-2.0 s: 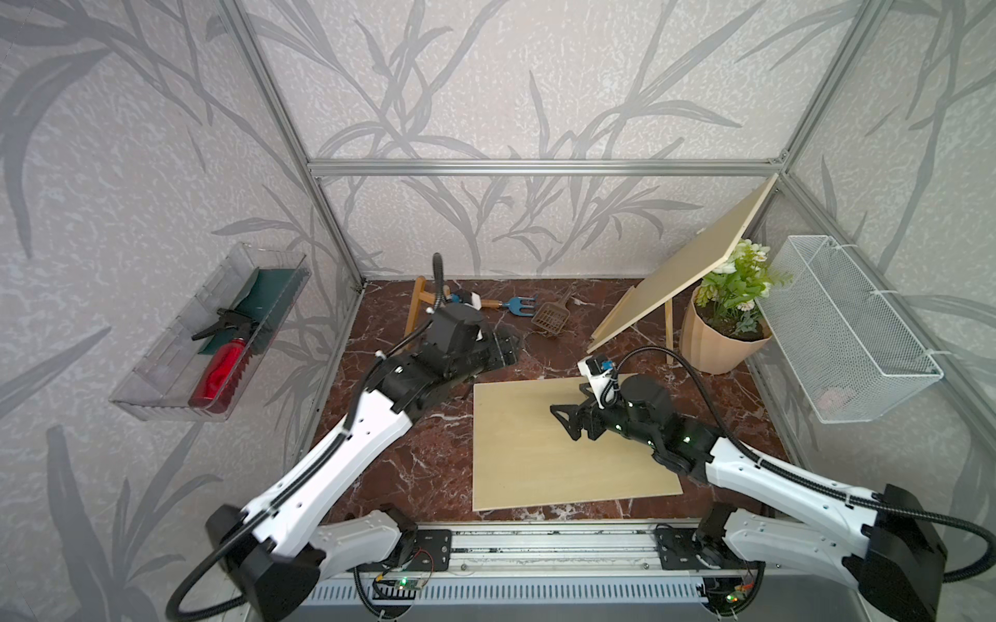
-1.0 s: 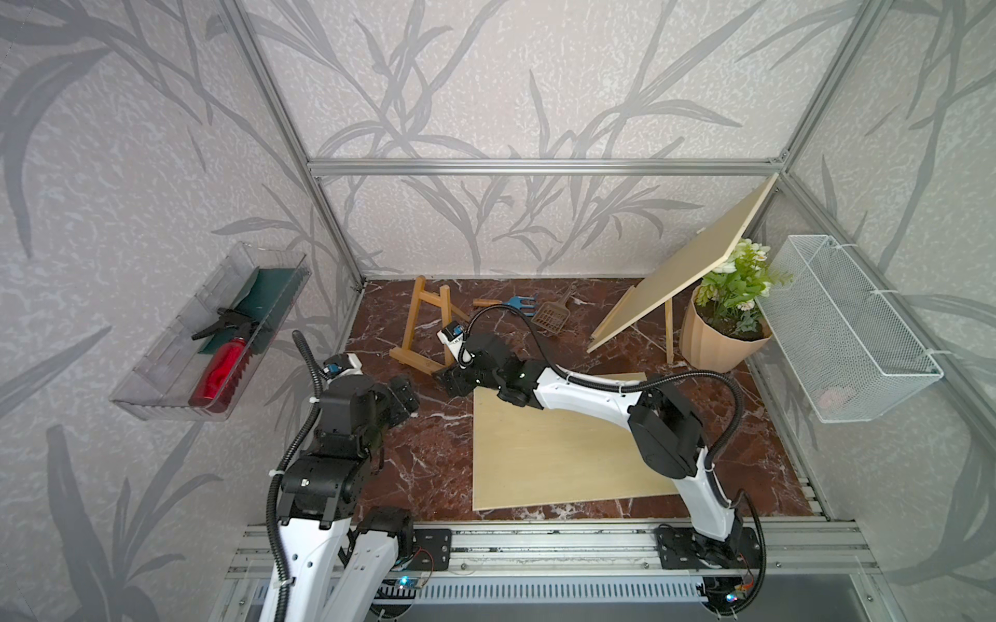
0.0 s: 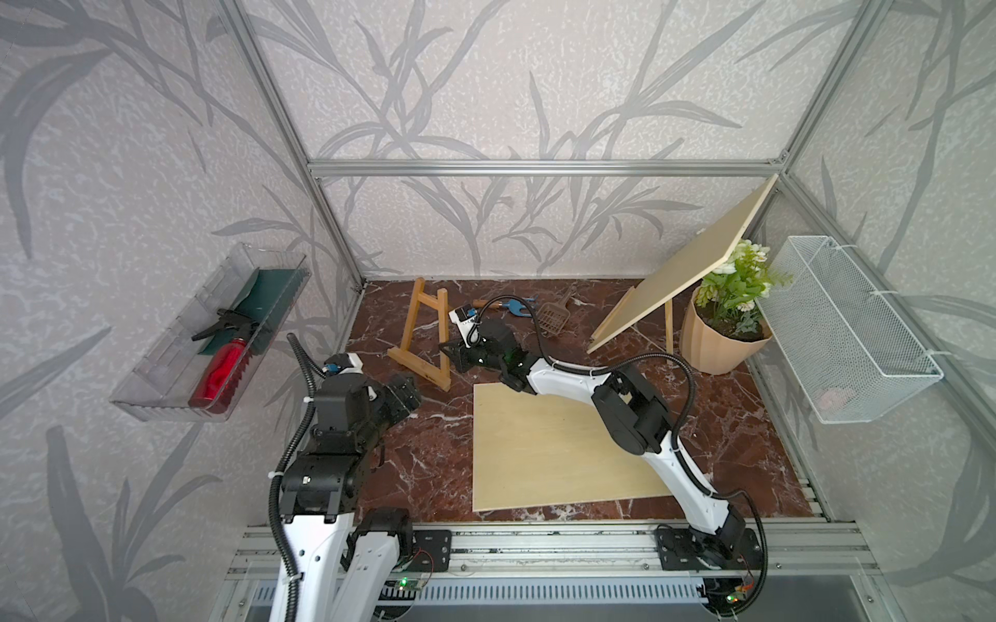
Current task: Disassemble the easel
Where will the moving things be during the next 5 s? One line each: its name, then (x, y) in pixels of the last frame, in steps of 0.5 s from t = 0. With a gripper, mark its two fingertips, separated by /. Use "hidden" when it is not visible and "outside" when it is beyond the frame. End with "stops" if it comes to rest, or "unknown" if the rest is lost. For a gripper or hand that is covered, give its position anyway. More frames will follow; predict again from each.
small orange wooden easel: (425, 334) (428, 337) (439, 337) (468, 348) (479, 339) (439, 352) (427, 366) (441, 378) (428, 376) (407, 374) (399, 370)
robot's left gripper: (379, 398)/(412, 376) (378, 397)/(411, 375) (377, 397)/(410, 375) (371, 397)/(403, 376) (382, 396)/(409, 377) (385, 387)/(414, 373) (384, 390)/(413, 377) (401, 394)/(429, 384) (397, 394)/(426, 384) stops
robot's right gripper: (439, 345)/(443, 342) (442, 349)/(447, 346) (454, 347)/(458, 344) (486, 355)/(490, 354) (499, 344)/(503, 346) (449, 361)/(452, 363) (438, 370)/(441, 373) (454, 383)/(457, 386) (439, 382)/(442, 384) (417, 383)/(421, 385) (410, 377)/(414, 378)

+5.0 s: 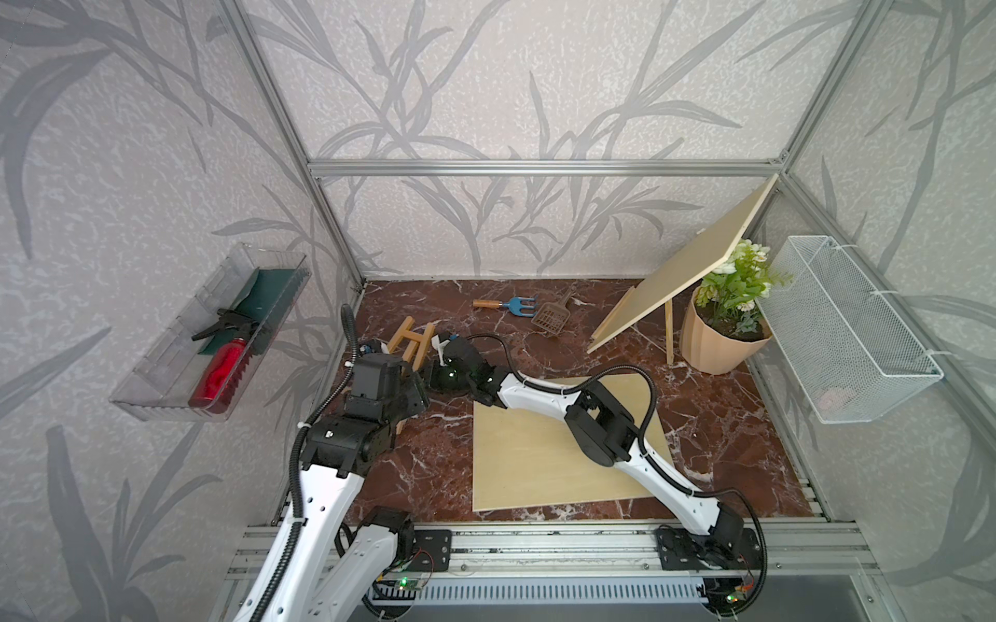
robot's right gripper: (410, 377)/(414, 379) (424, 371)/(431, 373) (425, 356)/(433, 360) (418, 358)/(425, 363) (416, 368)/(440, 372) (458, 369)/(488, 362) (521, 396)/(552, 381) (607, 348)/(648, 343) (619, 312)/(661, 316) (623, 285)/(660, 293) (627, 281)/(664, 295)

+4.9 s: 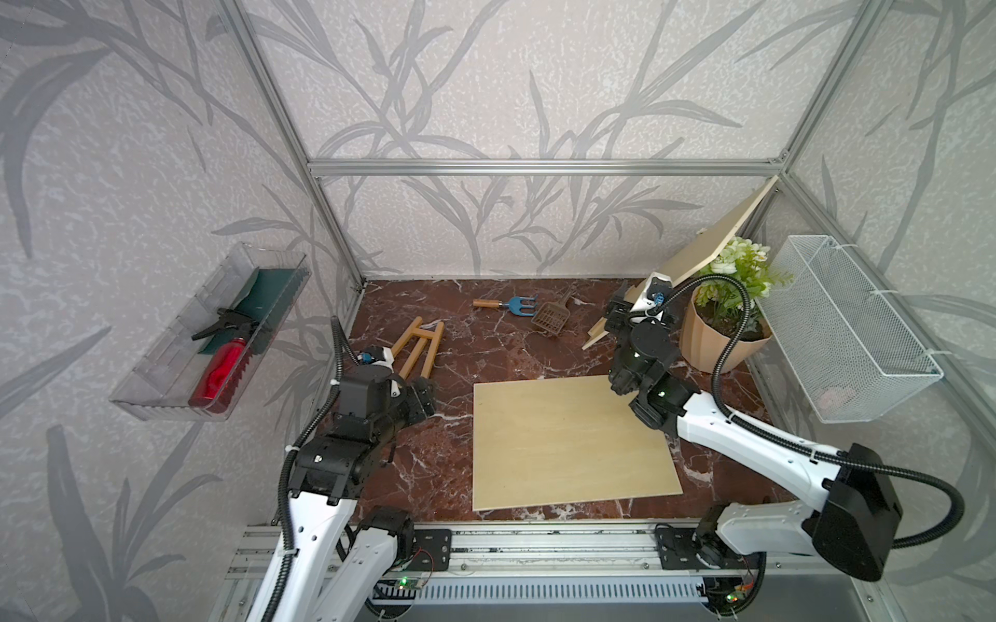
light plywood board: (682, 267) (682, 267) (682, 268) (672, 266) (660, 262) (658, 261) (658, 255) (672, 245) (685, 241) (650, 271) (621, 309)
robot's left gripper: (402, 396)/(434, 384) (407, 395)/(438, 384) (410, 395)/(441, 385) (411, 396)/(442, 385) (412, 396)/(442, 385) (412, 396)/(443, 385) (412, 396)/(443, 385) (412, 396)/(442, 385) (411, 395)/(443, 385) (438, 391)/(465, 381) (498, 369)/(507, 354)
robot's right gripper: (626, 282)/(664, 295) (629, 273)/(669, 290) (641, 271)/(679, 287) (653, 276)/(667, 282) (651, 275)/(662, 279) (649, 274)/(661, 277) (648, 272)/(660, 275) (663, 262)/(675, 264) (687, 259)/(698, 263) (669, 281)/(677, 285) (650, 318)/(657, 323)

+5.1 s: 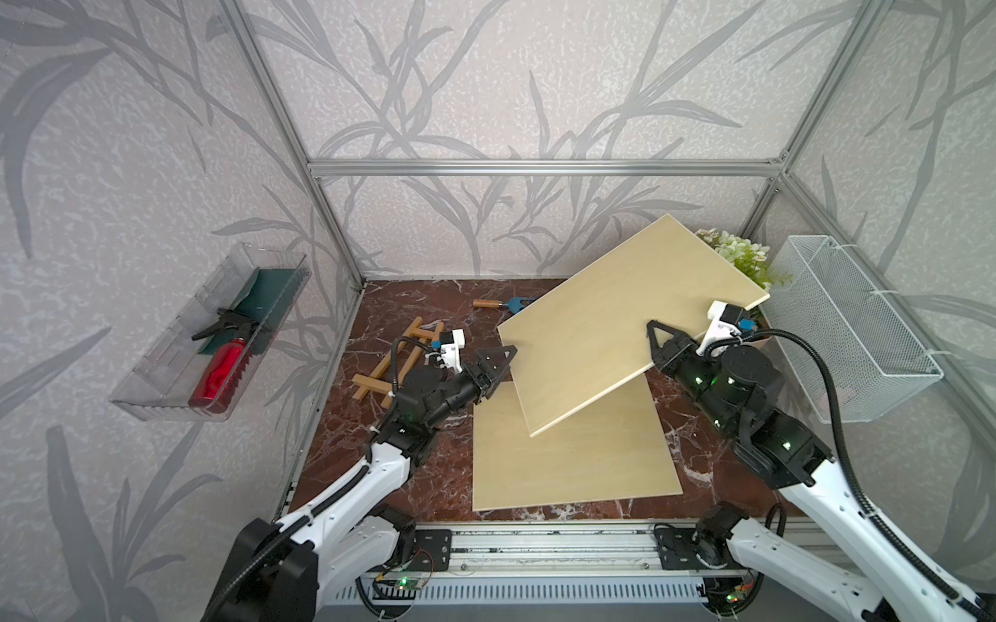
light plywood board: (616, 317) (618, 328) (616, 328) (613, 328) (611, 322) (609, 319) (608, 319) (608, 319) (602, 322) (574, 322) (535, 329)
robot's left gripper: (507, 365)/(514, 349) (505, 375)/(513, 360) (507, 384)/(515, 366) (519, 368)/(519, 357) (524, 357)/(522, 352) (523, 355)/(522, 352) (523, 352)/(521, 349) (522, 350)/(522, 348) (517, 354)/(516, 352) (495, 354)/(494, 353) (471, 359)/(471, 357)
robot's right gripper: (651, 322)/(657, 326) (652, 332)/(657, 337) (652, 332)/(657, 337) (653, 336)/(657, 340) (658, 334)/(659, 339) (659, 333)/(660, 337) (658, 333)/(658, 337) (657, 334)/(658, 338) (656, 339)/(657, 344) (653, 344)/(666, 353) (669, 346)/(694, 355)

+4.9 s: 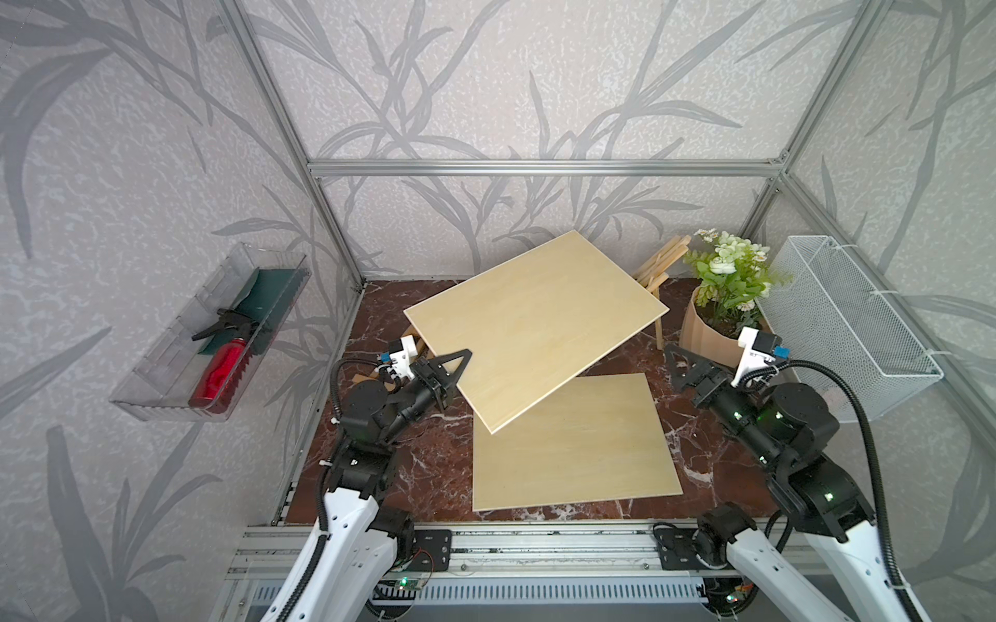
light plywood board: (535, 320) (535, 365) (538, 390) (543, 390) (542, 411) (545, 411) (556, 413) (568, 415) stops
robot's left gripper: (471, 355)/(470, 352) (471, 382)/(472, 379) (473, 396)/(474, 394) (480, 395)/(481, 393) (482, 408)/(484, 406) (485, 409)/(487, 407) (508, 407)/(510, 405) (507, 400)/(510, 399) (503, 406)/(505, 404) (492, 416)/(497, 411) (492, 414)/(498, 410)
robot's right gripper: (665, 347)/(687, 355) (665, 350)/(696, 357) (638, 358)/(669, 364) (610, 377)/(635, 379) stops

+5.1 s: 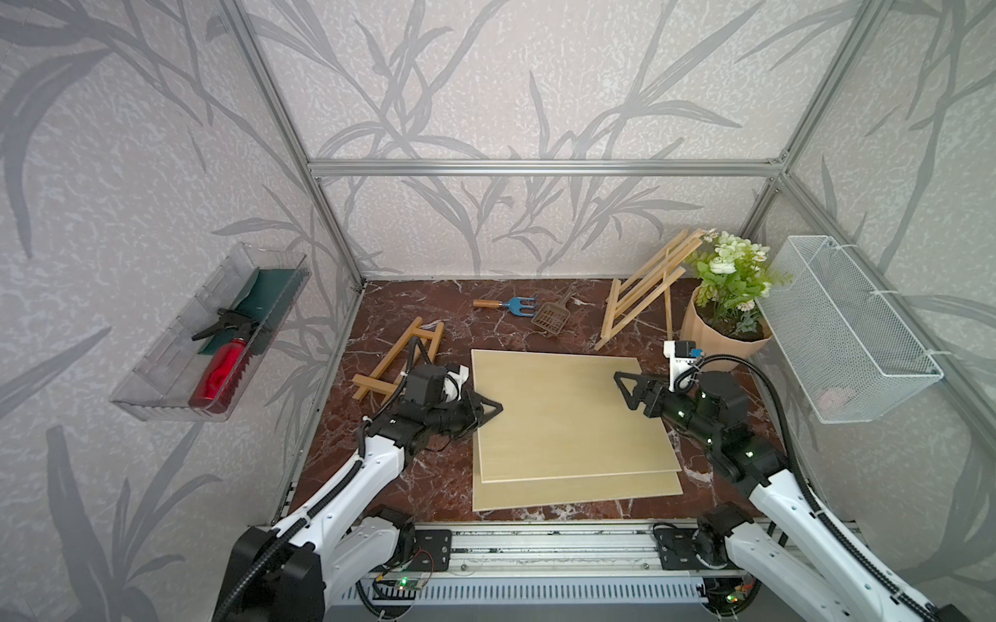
robot's left gripper: (494, 415)/(499, 410) (481, 420)/(494, 412) (467, 428)/(487, 415) (471, 406)/(502, 387) (445, 396)/(486, 389) (439, 395)/(480, 391) (437, 408)/(478, 405) stops
robot's right gripper: (615, 376)/(639, 376) (616, 375)/(640, 375) (616, 376)/(640, 376) (618, 376)/(642, 376) (628, 374)/(655, 377) (638, 357)/(670, 361) (625, 316)/(657, 319) (626, 307)/(650, 307) (635, 303)/(644, 303) (634, 300)/(639, 300) (641, 286)/(645, 287)

